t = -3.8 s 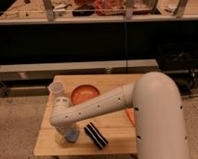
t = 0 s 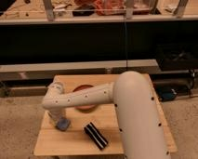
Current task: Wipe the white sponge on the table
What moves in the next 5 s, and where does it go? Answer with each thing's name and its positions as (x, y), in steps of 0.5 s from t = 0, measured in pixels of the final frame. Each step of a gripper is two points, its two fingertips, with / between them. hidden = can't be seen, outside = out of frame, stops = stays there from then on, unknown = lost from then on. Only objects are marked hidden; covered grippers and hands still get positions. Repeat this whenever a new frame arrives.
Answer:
blue-grey sponge: (63, 124) (66, 124) (68, 127) (70, 131) (67, 138) (60, 143) (56, 144) (54, 135) (55, 126) (61, 122) (66, 124)
robot's right gripper: (60, 122)/(59, 123) (66, 120)/(60, 125) (64, 124)/(63, 125) (66, 128)/(65, 129) (63, 137)/(62, 138) (56, 142)/(55, 143) (51, 142)/(50, 143) (49, 136)/(48, 137) (49, 124)/(48, 125) (58, 120)/(57, 121) (63, 122)/(62, 123)

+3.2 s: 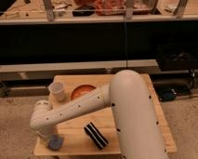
blue-grey sponge: (56, 143) (53, 130) (57, 124) (63, 122) (68, 126) (70, 134) (67, 142) (63, 144) (59, 142) (59, 138) (64, 136)
robot's right gripper: (51, 141)/(50, 143) (48, 129)/(47, 130) (53, 122)/(52, 123) (60, 120)/(59, 121) (65, 124)/(64, 124) (66, 131)/(65, 132) (63, 139)/(62, 140) (57, 142)/(56, 143) (53, 141)/(52, 143) (53, 134)/(52, 135) (59, 128)/(58, 129)

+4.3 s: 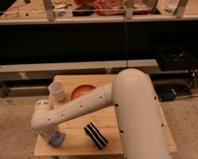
blue-grey sponge: (57, 139) (62, 137) (66, 135) (70, 134) (68, 140) (64, 141) (61, 139) (60, 134) (60, 128) (64, 127) (69, 129)
robot's right gripper: (52, 137)/(51, 139) (57, 129)/(56, 130) (64, 128)/(63, 129) (66, 130)/(65, 131) (63, 137)/(62, 138) (60, 139)/(59, 140) (57, 138)/(55, 139) (55, 132)/(54, 134) (56, 126)/(55, 127) (60, 123)/(59, 125) (65, 126)/(64, 127)

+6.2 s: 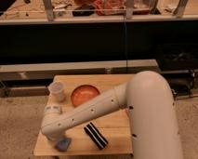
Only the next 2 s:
blue-grey sponge: (63, 144) (60, 137) (56, 130) (64, 127) (70, 125)
robot's right gripper: (59, 142)/(58, 143) (50, 141)/(49, 142) (50, 130)/(49, 131) (60, 124)/(59, 125) (69, 126)/(68, 127)

